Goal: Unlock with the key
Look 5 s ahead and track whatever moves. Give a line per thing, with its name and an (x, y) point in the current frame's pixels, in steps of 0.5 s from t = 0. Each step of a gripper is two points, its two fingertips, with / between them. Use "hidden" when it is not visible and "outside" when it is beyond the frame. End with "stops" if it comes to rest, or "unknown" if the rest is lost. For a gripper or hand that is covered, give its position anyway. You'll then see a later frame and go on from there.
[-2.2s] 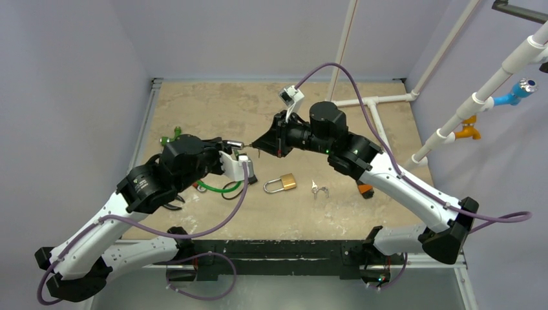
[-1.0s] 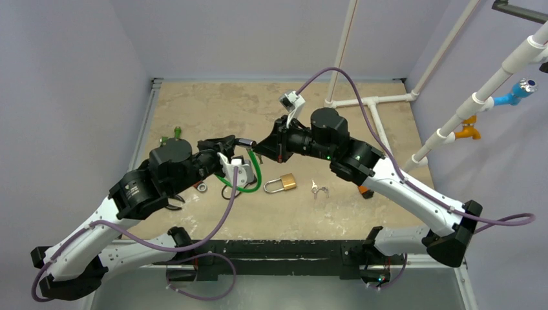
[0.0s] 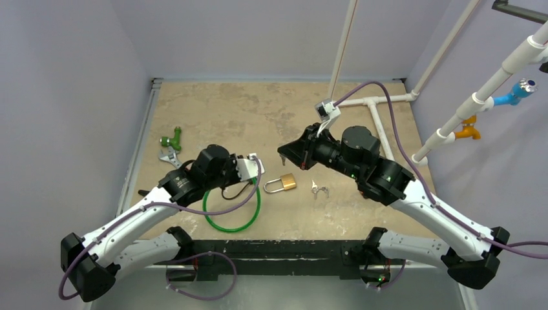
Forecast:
small keys on a ring: (283, 157) (283, 155) (274, 146) (266, 142) (261, 144) (261, 149) (263, 151) (265, 151) (262, 153) (261, 156) (262, 160)
robot's left gripper: (237, 167)/(239, 172) (248, 147)/(256, 164) (266, 156)/(269, 172) (266, 159)/(267, 166) (266, 158)/(266, 159) (265, 156)/(265, 157) (260, 150)/(263, 165) (264, 159)/(264, 174) (263, 163)/(263, 168) (262, 157)/(263, 167) (262, 162)/(262, 163)
robot's right gripper: (279, 148)/(280, 148) (279, 146)/(280, 146) (270, 137)/(271, 136) (264, 131)/(264, 131) (258, 134)/(258, 134) (254, 138)/(255, 138) (262, 141)/(263, 141) (262, 140)/(262, 140) (260, 142)/(260, 141) (255, 144)/(255, 144) (255, 146)/(256, 146)

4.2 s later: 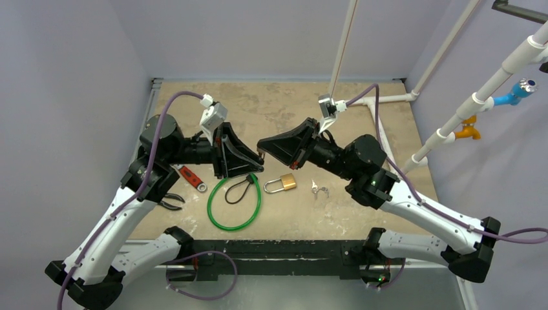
small keys on a ring: (261, 153) (262, 158) (262, 163) (259, 164) (253, 170) (249, 174) (245, 177) stops
robot's left gripper: (263, 161)/(263, 167) (263, 161)/(263, 162) (260, 164)/(260, 165) (256, 167)/(256, 168) (250, 171)/(250, 172) (244, 176)/(244, 177) (243, 179)/(243, 180) stops
robot's right gripper: (258, 143)/(258, 142) (254, 145)/(255, 144) (260, 150)/(260, 149) (261, 155)/(263, 152) (256, 151)/(264, 139) (253, 169)/(257, 158) (246, 178)/(248, 172) (241, 183)/(242, 178) (243, 180)/(244, 177) (250, 178)/(253, 164) (245, 179)/(247, 172)

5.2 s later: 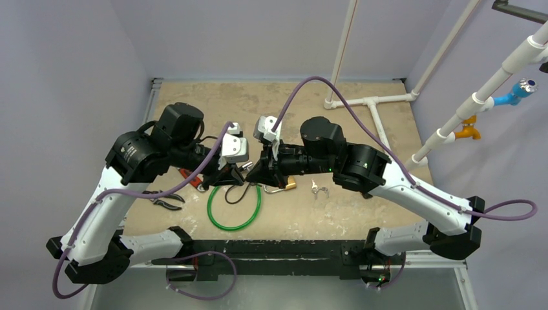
green cable lock: (234, 200) (234, 200) (234, 200) (234, 200) (234, 200) (234, 196) (244, 193) (264, 204) (253, 257) stops
small keys on a ring: (247, 182) (258, 183) (271, 184) (289, 177) (300, 171) (305, 165) (302, 155) (285, 143) (289, 144) (301, 148) (313, 146)
robot's left gripper: (244, 181)/(244, 183) (243, 169)/(243, 184) (226, 156)/(234, 179) (231, 150)/(239, 165) (238, 157)/(244, 172) (239, 165)/(242, 172) (239, 143)/(241, 148) (225, 153)/(226, 155) (242, 188)/(242, 191) (252, 201)/(239, 222) (244, 210)/(226, 229)
robot's right gripper: (247, 177)/(247, 176) (250, 181)/(250, 180) (274, 178)/(274, 177) (298, 171)/(299, 170) (299, 164)/(300, 164) (308, 155)/(309, 154) (312, 147)/(313, 146) (278, 135)/(279, 134) (292, 132)/(293, 132) (302, 140)/(304, 140) (313, 137)/(314, 137)

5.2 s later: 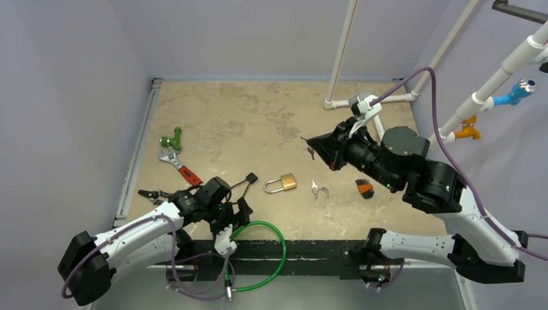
green cable lock: (255, 258) (257, 259) (258, 259) (266, 247) (250, 227) (243, 204) (251, 185) (250, 184) (247, 191) stops
small keys on a ring: (309, 148) (310, 148) (311, 149) (312, 149) (309, 149) (306, 149) (306, 147) (307, 145) (311, 143) (316, 142) (318, 139)
robot's left gripper: (252, 212)/(233, 226) (251, 222)/(234, 233) (248, 231)/(241, 238) (248, 227)/(247, 228) (239, 179)/(238, 181) (222, 183)/(221, 185) (227, 190)/(226, 192) (228, 158)/(227, 169) (234, 144)/(236, 166) (254, 130)/(258, 153) (270, 157)/(266, 176)
robot's right gripper: (309, 139)/(310, 138) (311, 138)/(312, 137) (311, 140)/(312, 139) (311, 140)/(312, 139) (309, 139)/(310, 139) (306, 139)/(307, 139) (306, 139)/(307, 138) (306, 135)/(307, 134) (315, 132)/(316, 132) (316, 134)/(317, 133) (320, 130)/(321, 129)

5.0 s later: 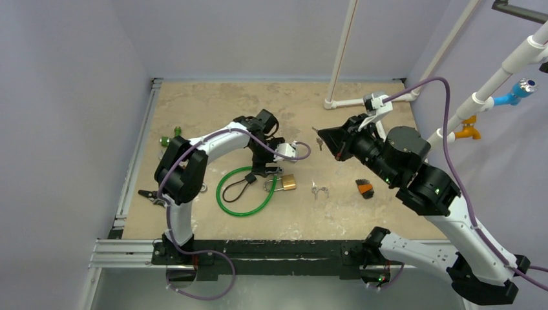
green cable lock: (247, 191) (247, 191) (245, 183) (225, 182) (221, 180) (222, 174) stops
small keys on a ring: (319, 139) (328, 139) (330, 135) (309, 122) (270, 132) (266, 150) (260, 153) (255, 156) stops
robot's left gripper: (270, 158)/(266, 176) (269, 166)/(267, 172) (266, 158)/(265, 161) (237, 139)/(237, 144) (227, 149)/(227, 153) (226, 142)/(227, 146) stops
robot's right gripper: (320, 130)/(321, 130) (329, 129)/(330, 129) (331, 125)/(332, 125) (323, 107)/(324, 106) (263, 129)/(264, 128) (262, 143)/(263, 142) (257, 147)/(258, 146) (252, 148)/(252, 147) stops

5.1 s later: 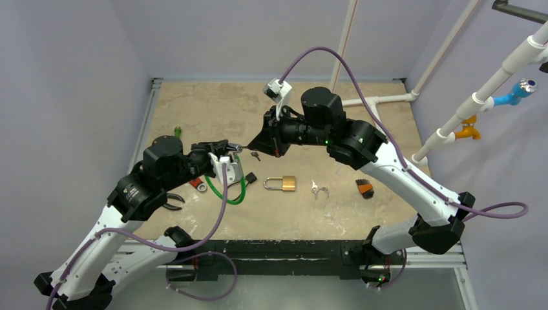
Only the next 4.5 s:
green cable lock: (224, 175) (224, 175) (223, 175) (221, 175) (219, 176) (218, 177) (221, 178) (223, 177) (226, 179) (261, 185)
robot's left gripper: (227, 142)/(229, 147) (228, 143)/(229, 147) (228, 143)/(229, 147) (227, 141)/(228, 145) (227, 143)/(228, 147) (226, 145)/(227, 149) (228, 146)/(229, 150) (230, 145)/(231, 149) (229, 144)/(231, 154) (221, 142)/(231, 174)
robot's right gripper: (249, 145)/(250, 144) (250, 145)/(250, 144) (250, 145)/(250, 144) (250, 142)/(251, 141) (248, 143)/(249, 143) (244, 146)/(245, 146) (241, 150)/(249, 142) (240, 152)/(246, 145) (238, 152)/(241, 149) (248, 157)/(251, 152)

